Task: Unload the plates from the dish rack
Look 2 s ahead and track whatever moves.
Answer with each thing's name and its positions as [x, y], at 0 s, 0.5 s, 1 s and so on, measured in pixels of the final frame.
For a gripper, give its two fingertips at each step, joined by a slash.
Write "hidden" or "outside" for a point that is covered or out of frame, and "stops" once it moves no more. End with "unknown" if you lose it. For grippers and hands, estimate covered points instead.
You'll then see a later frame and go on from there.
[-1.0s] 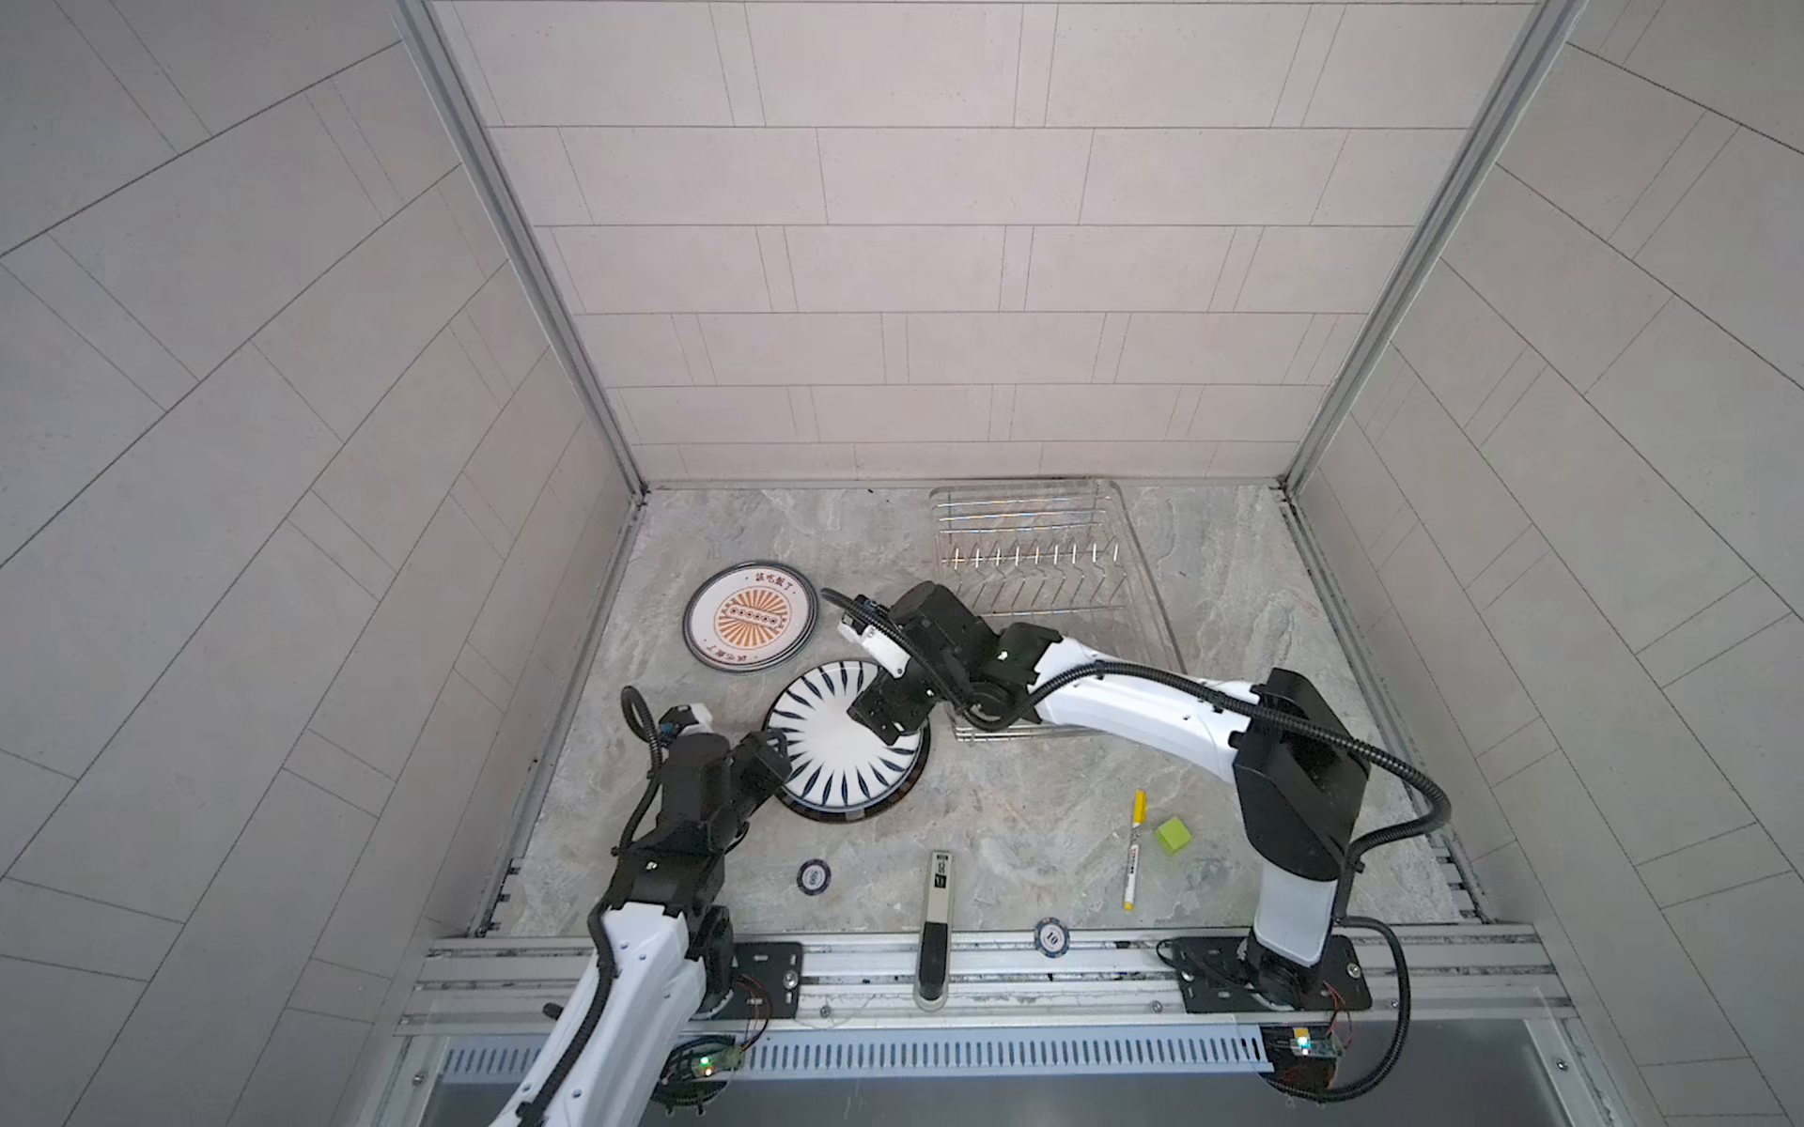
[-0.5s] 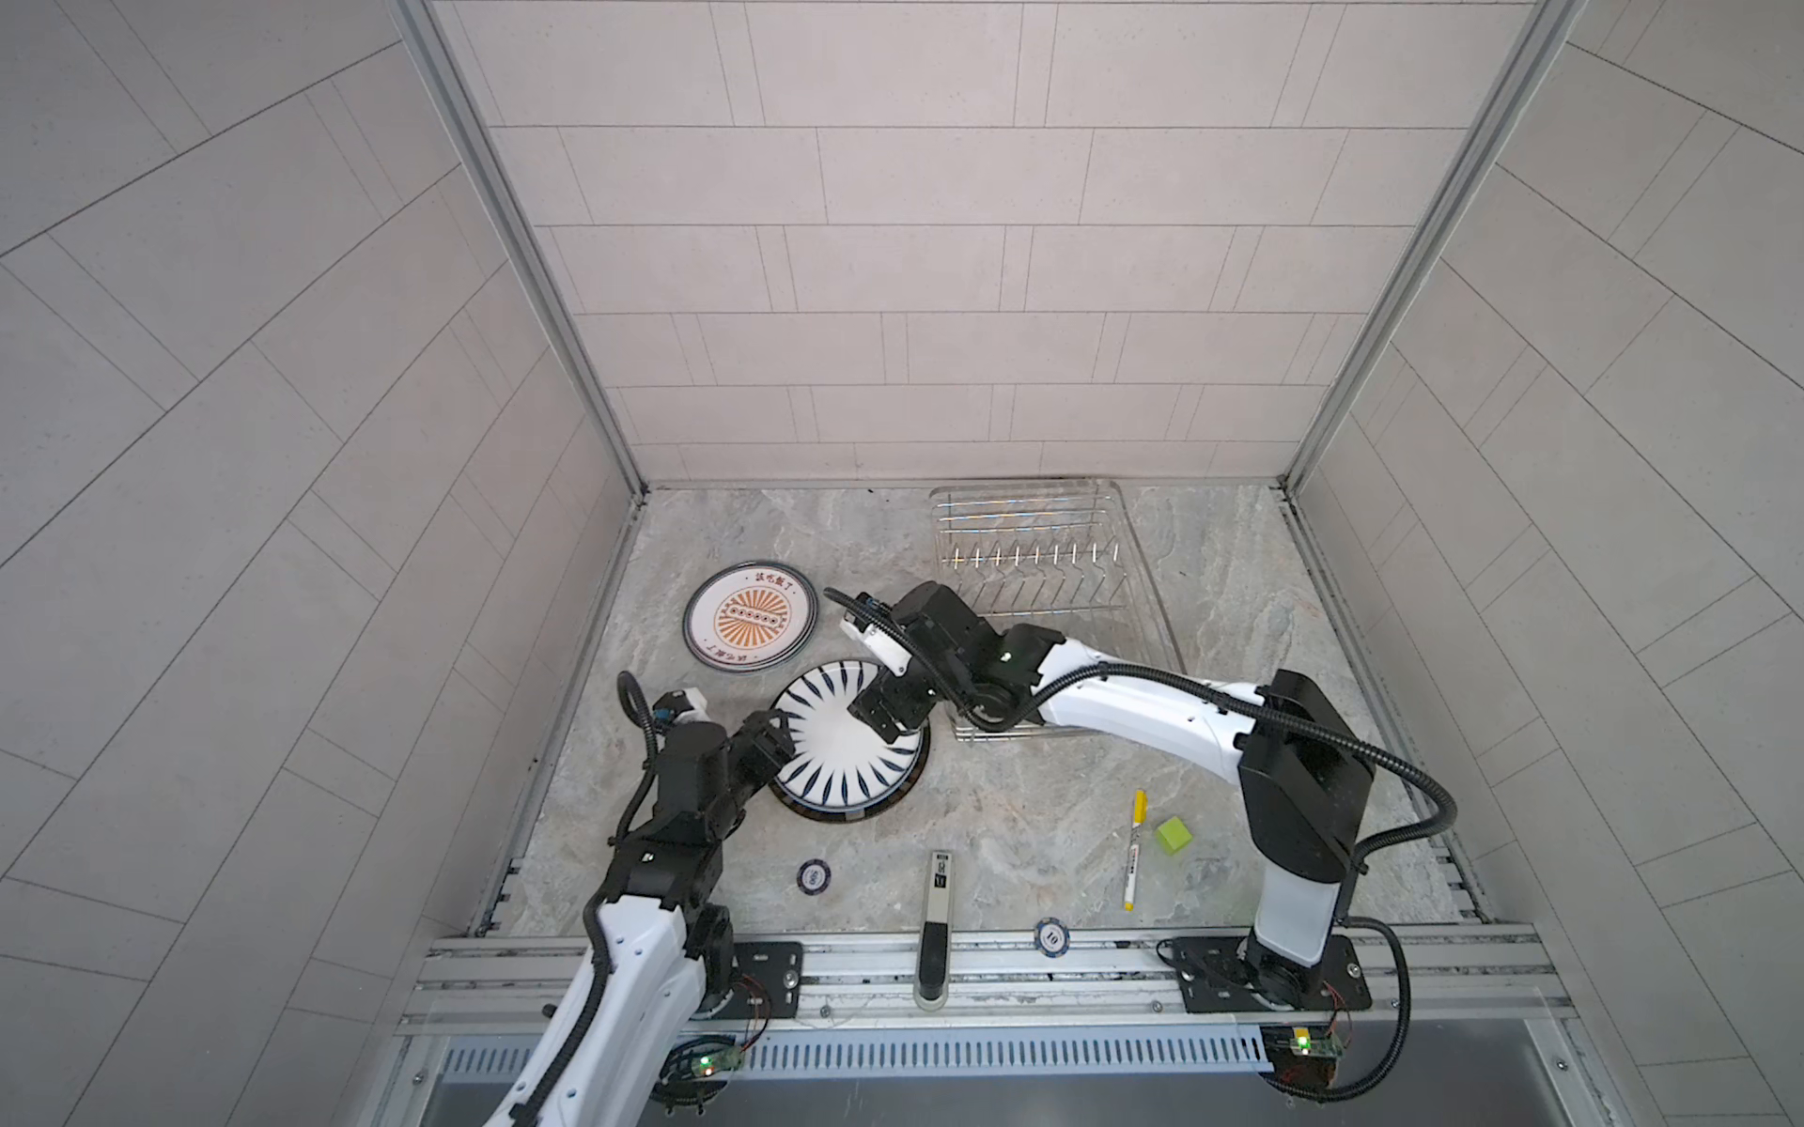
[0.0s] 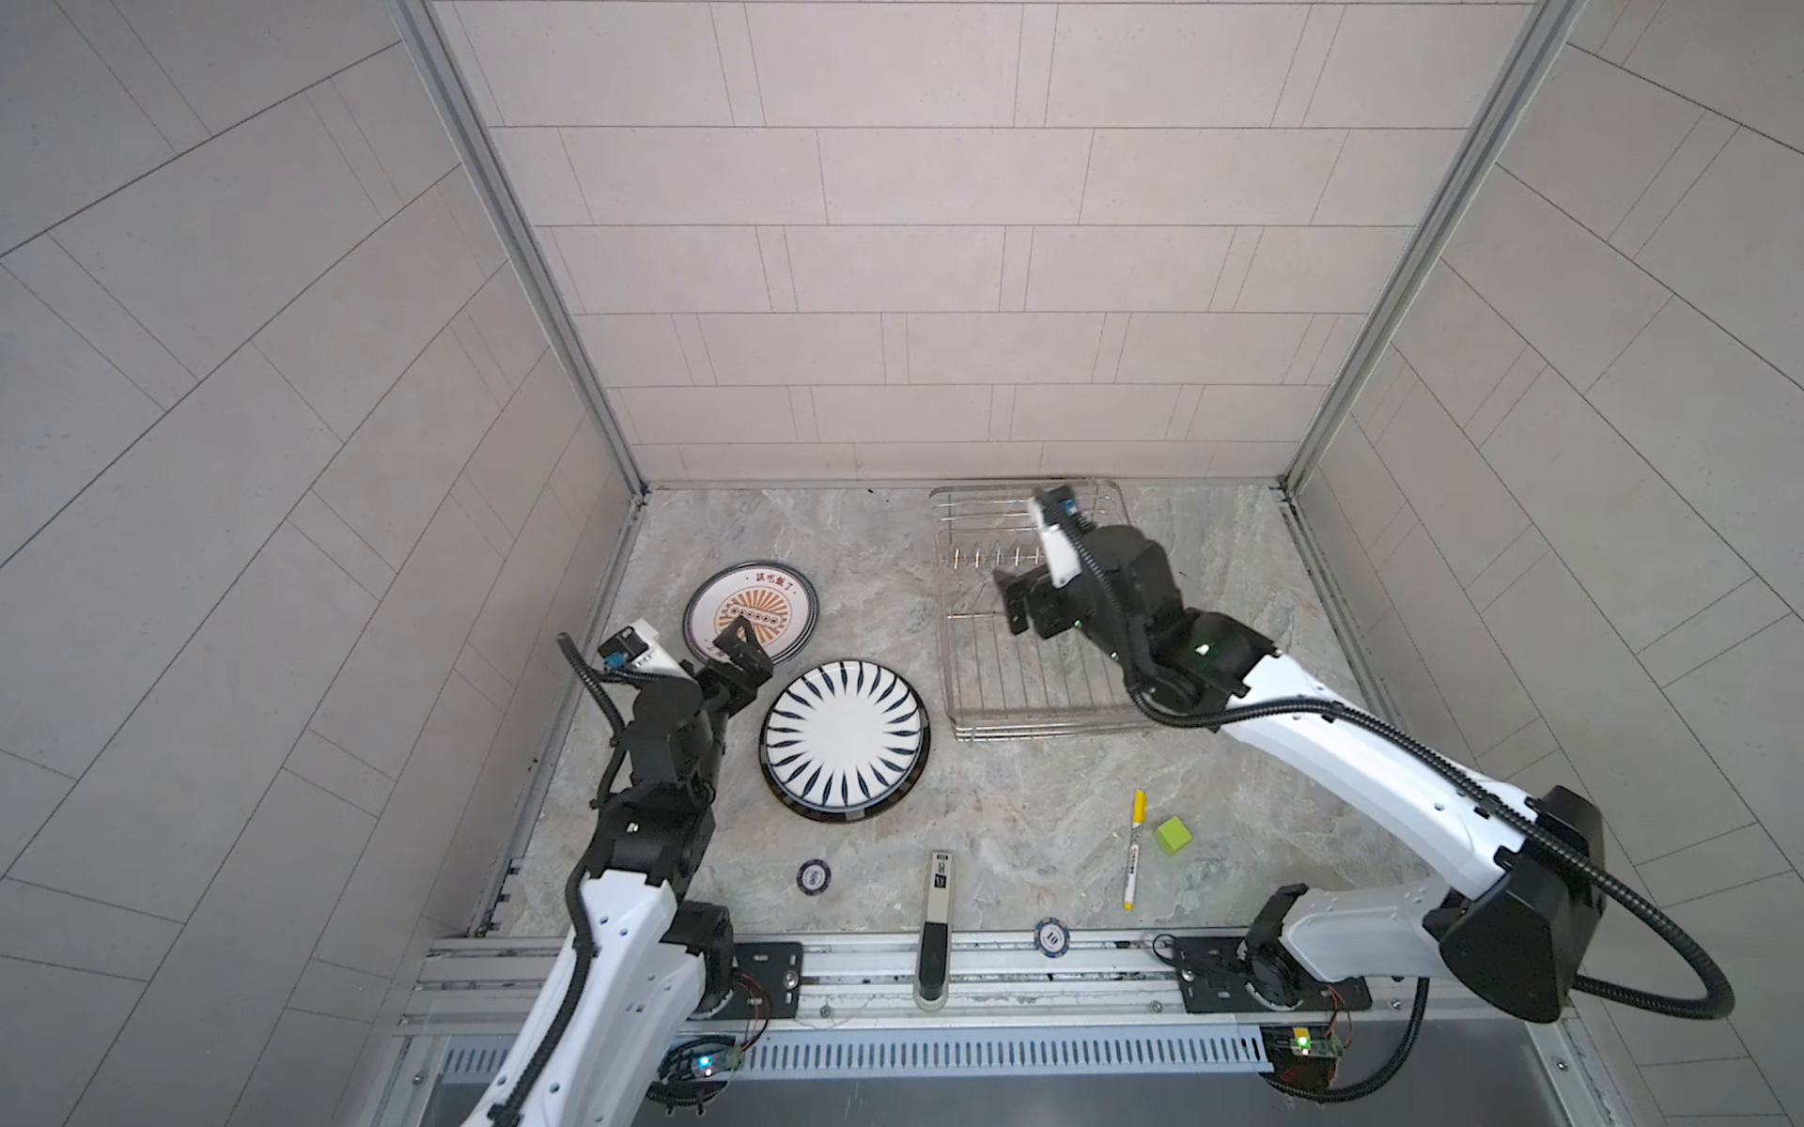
left gripper: [767, 665]/[741, 625] [756, 657]/[719, 633] stops
right gripper: [1018, 628]/[998, 575] [1101, 635]/[1127, 608] [1184, 642]/[1257, 641] [1176, 640]/[1254, 640] [1170, 637]/[1249, 637]

